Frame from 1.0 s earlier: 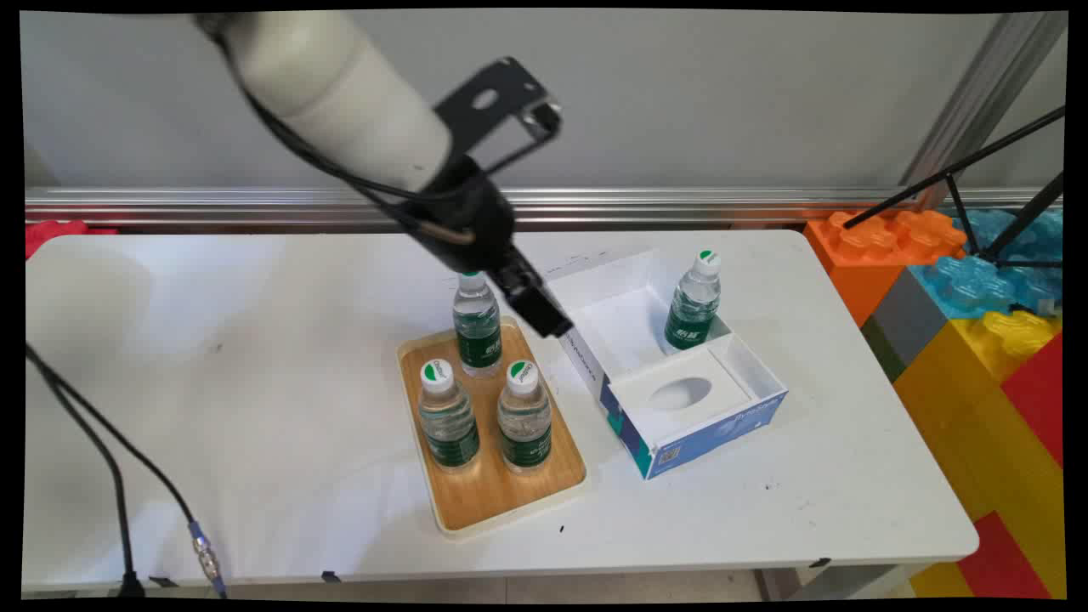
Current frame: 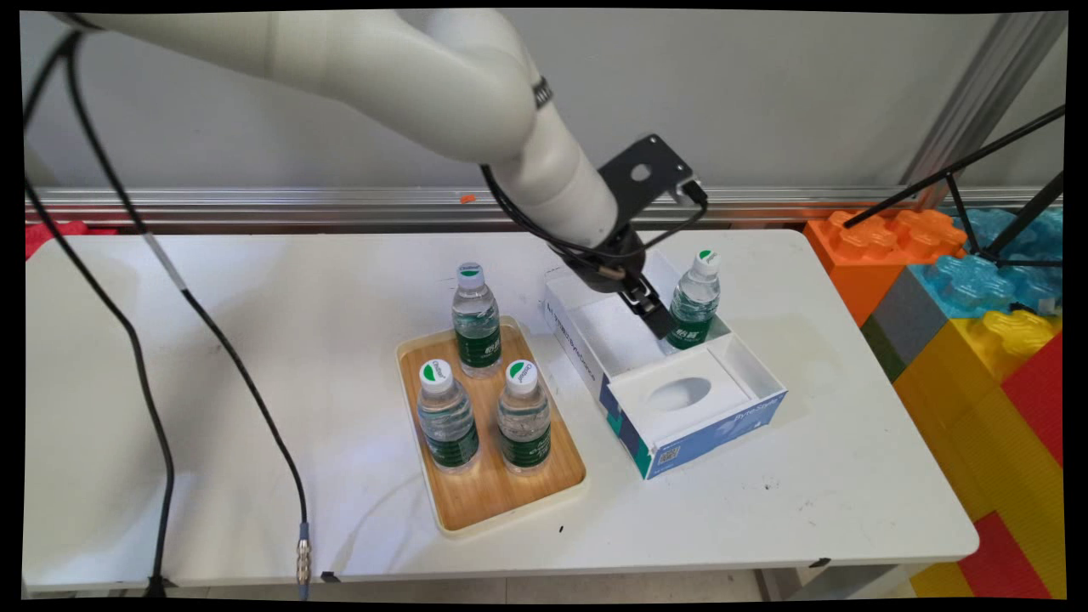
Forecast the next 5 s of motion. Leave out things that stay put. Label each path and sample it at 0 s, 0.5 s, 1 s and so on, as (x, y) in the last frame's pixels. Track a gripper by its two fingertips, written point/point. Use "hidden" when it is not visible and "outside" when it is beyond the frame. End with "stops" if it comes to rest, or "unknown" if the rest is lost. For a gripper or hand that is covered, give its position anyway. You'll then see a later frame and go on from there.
water bottle with green label: (694, 304) (694, 304) (694, 304) (692, 303) (690, 299) (692, 250) (678, 195) (634, 156) (548, 159) (446, 201) (406, 252)
black robot gripper: (665, 333)/(675, 316) (693, 331)/(694, 307) (711, 330)/(707, 303) (708, 324)/(704, 301) (705, 320)/(702, 297) (713, 264)/(708, 244) (701, 209)/(697, 187) (654, 172)/(656, 149) (561, 177)/(570, 151) (453, 221)/(467, 188) (412, 269)/(425, 235)

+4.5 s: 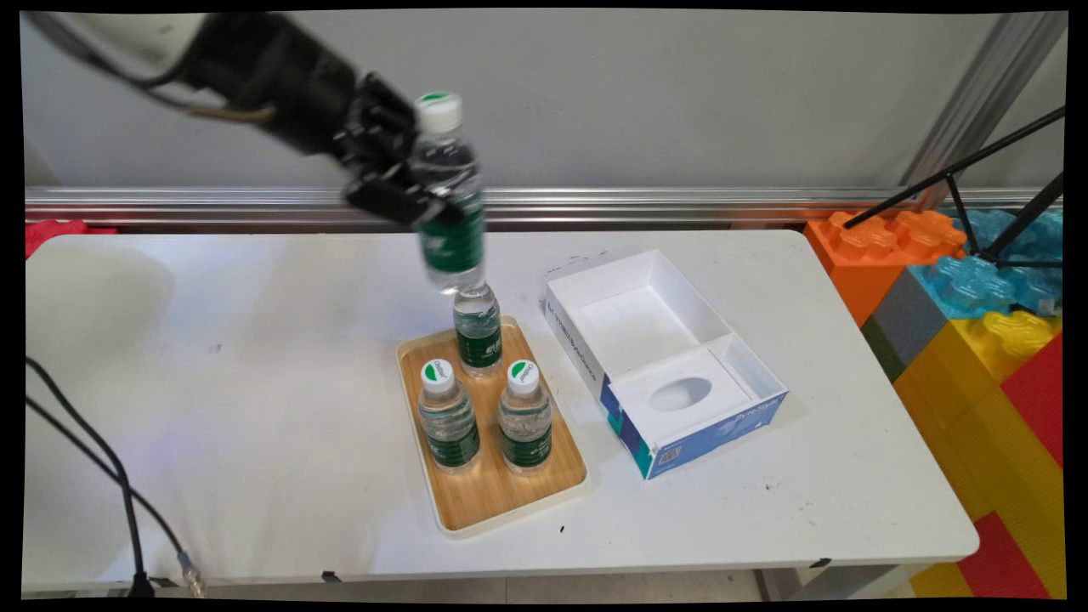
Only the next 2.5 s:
water bottle with green label: (449, 197) (409, 248) (369, 299) (398, 316) (423, 326) (430, 332)
black robot gripper: (456, 218)/(469, 185) (415, 265)/(428, 232) (374, 313)/(386, 278) (403, 330)/(413, 295) (428, 342)/(437, 306) (435, 348)/(444, 311)

